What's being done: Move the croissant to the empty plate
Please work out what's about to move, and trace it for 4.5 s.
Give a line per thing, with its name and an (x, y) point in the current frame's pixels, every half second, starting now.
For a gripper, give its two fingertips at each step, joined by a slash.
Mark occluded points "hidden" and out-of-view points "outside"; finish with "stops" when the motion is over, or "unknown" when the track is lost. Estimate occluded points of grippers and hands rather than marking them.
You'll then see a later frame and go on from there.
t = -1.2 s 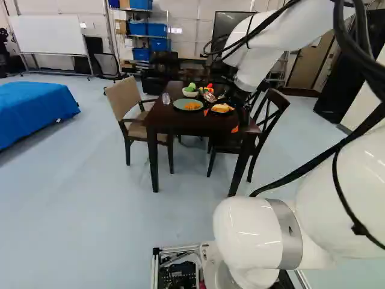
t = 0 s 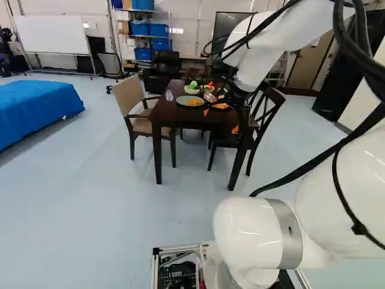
robot's right gripper: (207, 117)/(232, 133) (207, 117)/(232, 133) (208, 118)/(233, 133) (208, 120)/(233, 134) (208, 123)/(233, 135) (208, 126)/(233, 135) (206, 129)/(231, 134) (203, 130)/(229, 133) (201, 132)/(227, 133) (199, 132)/(225, 132)

